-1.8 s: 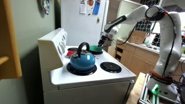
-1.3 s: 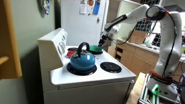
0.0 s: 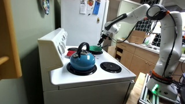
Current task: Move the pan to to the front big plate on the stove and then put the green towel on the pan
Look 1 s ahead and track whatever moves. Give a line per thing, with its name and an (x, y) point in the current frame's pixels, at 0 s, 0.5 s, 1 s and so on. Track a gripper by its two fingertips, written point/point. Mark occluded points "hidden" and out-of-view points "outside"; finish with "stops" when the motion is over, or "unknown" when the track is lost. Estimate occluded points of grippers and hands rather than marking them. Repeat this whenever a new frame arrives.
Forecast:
gripper: (99, 45)/(98, 45) (100, 40)/(99, 41) (103, 35)/(102, 36)

